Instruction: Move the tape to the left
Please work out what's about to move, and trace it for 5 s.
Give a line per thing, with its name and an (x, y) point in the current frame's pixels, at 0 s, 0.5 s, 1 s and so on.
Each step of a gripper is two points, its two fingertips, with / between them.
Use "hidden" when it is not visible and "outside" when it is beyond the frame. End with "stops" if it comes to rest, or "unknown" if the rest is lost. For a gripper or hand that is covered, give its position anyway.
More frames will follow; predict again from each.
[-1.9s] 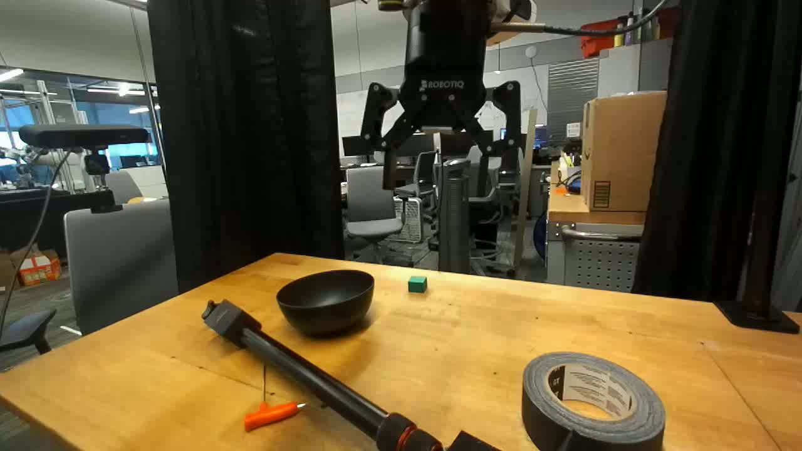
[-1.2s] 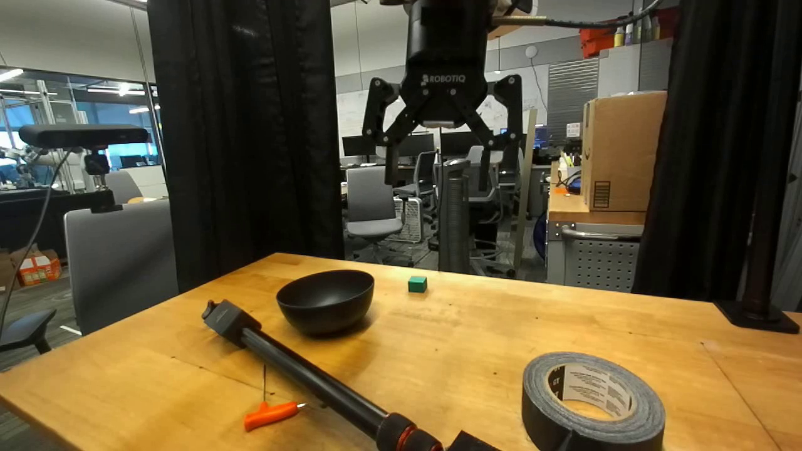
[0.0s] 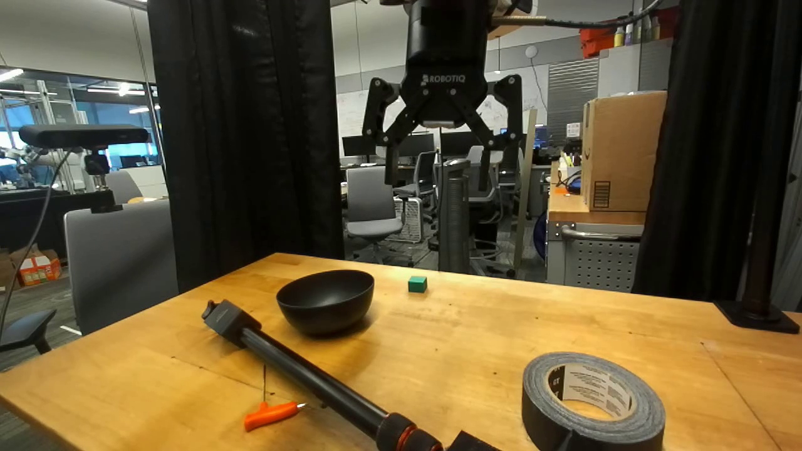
gripper: (482, 192)/(396, 187) (482, 192)/(396, 187) (482, 192)/(396, 187) (482, 192)/(396, 187) (484, 192)/(399, 188) (527, 189)/(438, 183) (588, 191)/(488, 183) (591, 194)/(493, 187) (614, 249)/(517, 233) (624, 315)/(529, 291) (592, 314)/(504, 295)

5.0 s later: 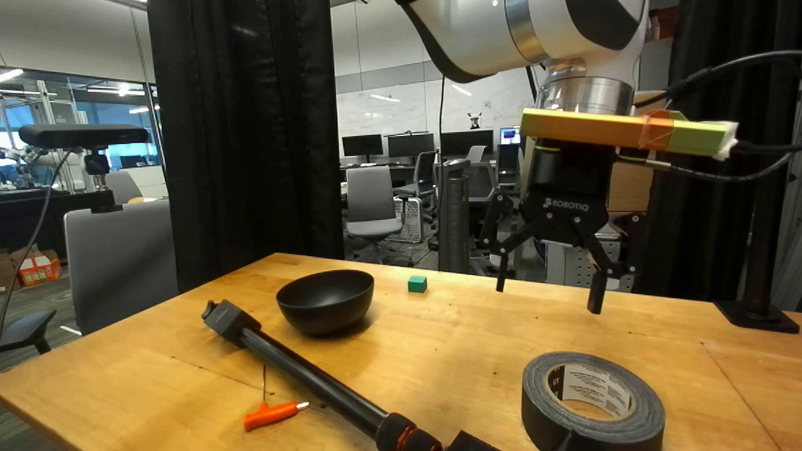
roll of dark gray tape: (593, 408) (593, 408) (593, 408) (593, 408) (593, 408) (593, 408) (593, 408) (591, 408) (586, 408) (583, 405) (562, 390)
gripper: (592, 314)/(504, 295) (593, 344)/(504, 321) (591, 364)/(503, 338) (571, 376)/(488, 351) (561, 391)/(481, 366) (564, 391)/(483, 365) (565, 401)/(484, 374) (562, 412)/(492, 387) (544, 406)/(515, 396) (544, 405)/(515, 395) (517, 377)/(491, 371)

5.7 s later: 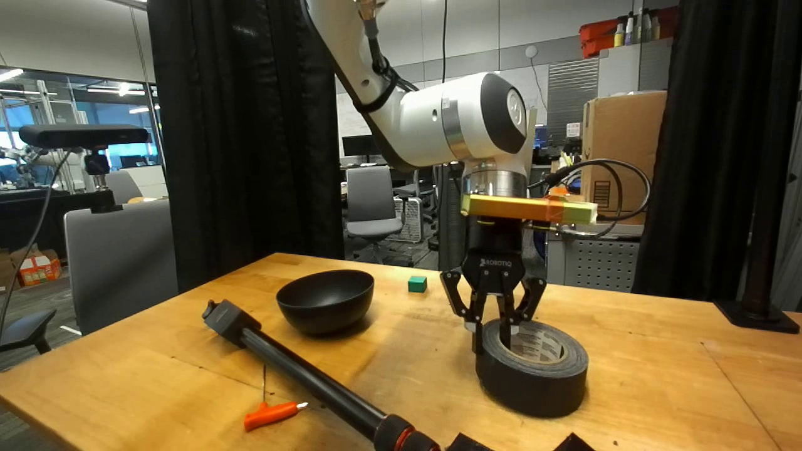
roll of dark gray tape: (531, 368) (523, 355) (521, 346) (524, 341) (530, 336) (535, 330) (534, 329) (522, 336) (514, 339) stops
gripper: (503, 357)/(479, 355) (498, 341)/(476, 342) (498, 335)/(477, 337) (504, 330)/(484, 332) (512, 324)/(493, 328) (518, 321)/(500, 325) (520, 319)/(503, 324) (509, 324)/(492, 329) (488, 325)/(471, 327) (490, 319)/(461, 322) (490, 319)/(461, 322)

